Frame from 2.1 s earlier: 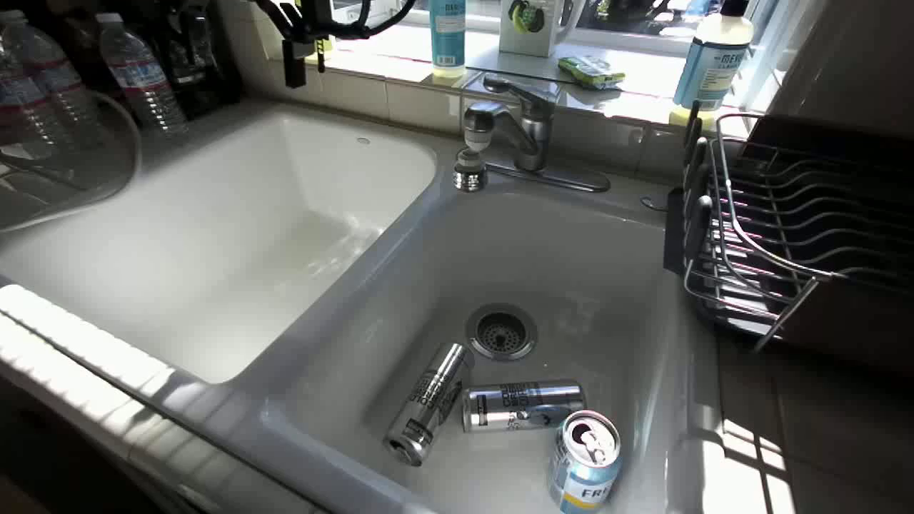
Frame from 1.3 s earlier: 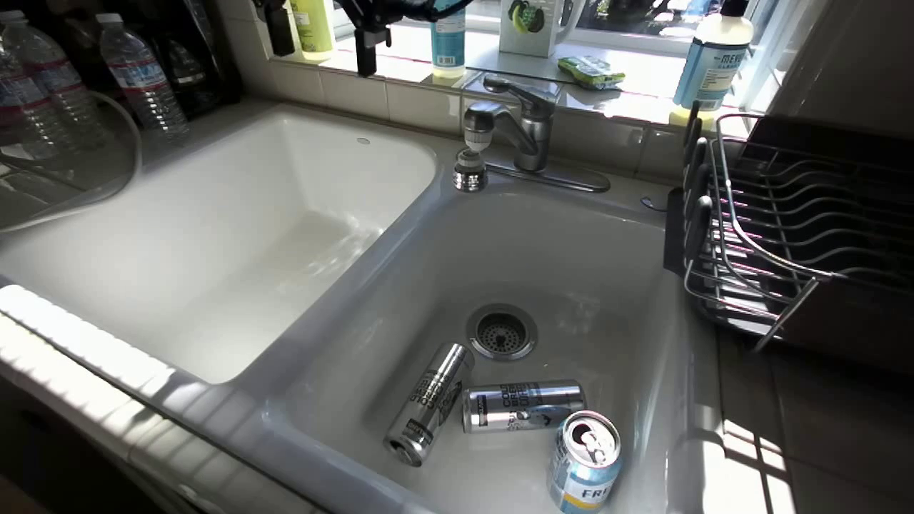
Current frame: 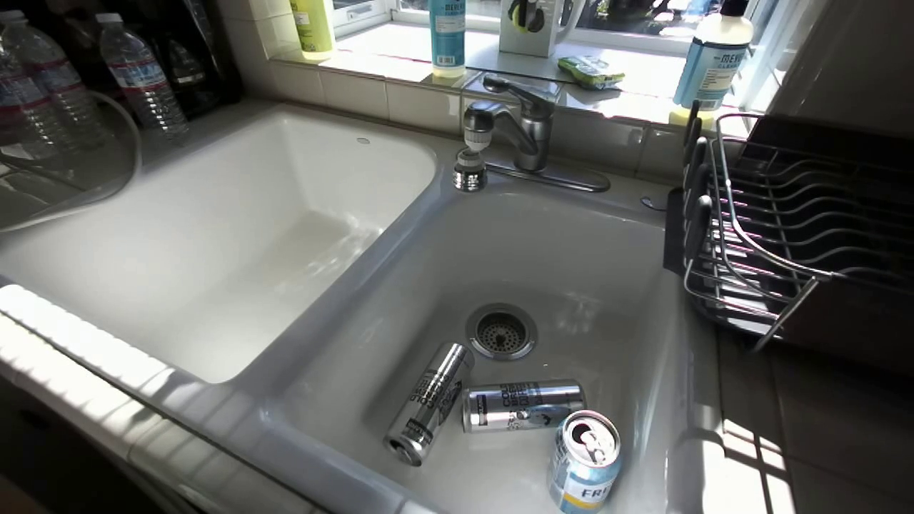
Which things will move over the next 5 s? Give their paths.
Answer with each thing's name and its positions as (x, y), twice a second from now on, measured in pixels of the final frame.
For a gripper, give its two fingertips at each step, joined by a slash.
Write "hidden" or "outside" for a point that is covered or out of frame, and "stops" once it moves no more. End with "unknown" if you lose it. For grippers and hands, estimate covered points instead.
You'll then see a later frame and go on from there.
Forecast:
robot gripper: (520, 24)/(531, 13) (520, 23)/(532, 12) (517, 25)/(534, 16) (512, 39)/(532, 32) (493, 47)/(534, 56) (495, 36)/(534, 48) (492, 20)/(522, 33) (469, 33)/(493, 37) (460, 37)/(486, 39) (449, 47)/(473, 48) (434, 61)/(456, 60)

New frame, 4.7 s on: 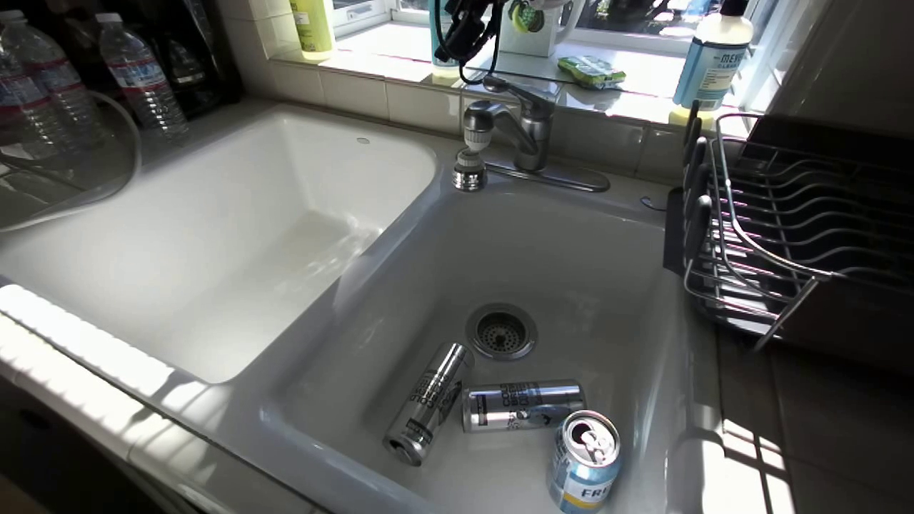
robot gripper: (438, 57)/(460, 57) (430, 64)/(453, 62) (446, 65)/(467, 62) (460, 66)/(480, 61) (462, 66)/(482, 61) (460, 65)/(480, 60) (457, 63)/(478, 59) (456, 63)/(477, 59) (455, 63)/(477, 59) (451, 59)/(474, 54) (443, 49)/(469, 43)

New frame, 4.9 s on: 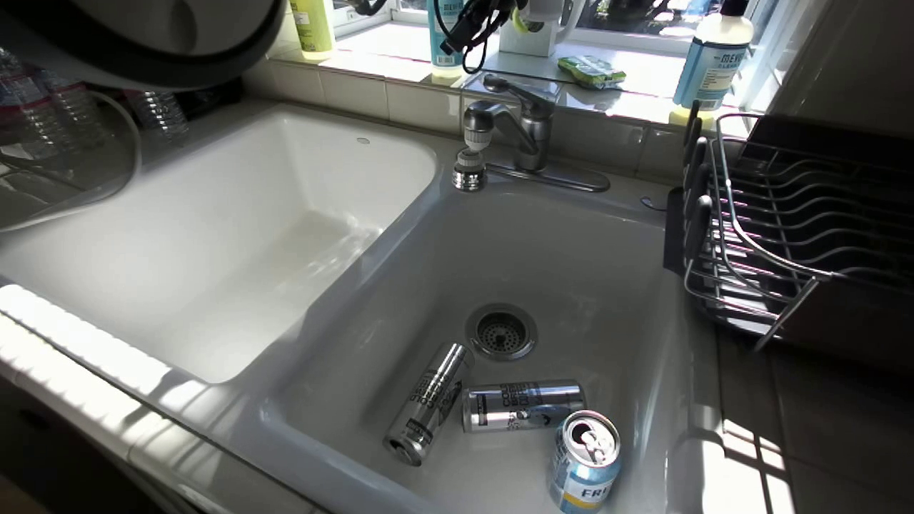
blue-labelled spray bottle: (446, 31) (443, 31) (441, 31) (440, 31) (441, 30) (442, 28) (443, 27) (441, 25) (428, 15) (411, 11) (403, 11)
robot gripper: (444, 50)/(470, 44) (440, 46)/(466, 39) (435, 42)/(462, 34) (431, 40)/(459, 31) (430, 39)/(458, 31) (430, 38)/(459, 29) (431, 37)/(460, 28) (430, 35)/(459, 26) (416, 21)/(445, 11) (401, 13)/(428, 2) (394, 12)/(417, 1)

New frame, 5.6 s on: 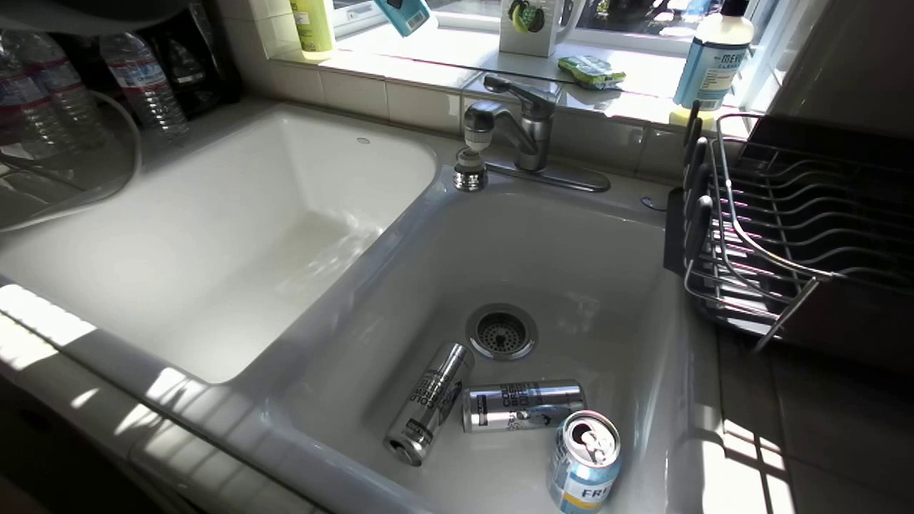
blue-labelled spray bottle: (398, 7) (395, 6) (391, 5) (381, 1) (391, 1) (400, 1) (404, 1) hidden hidden hidden hidden

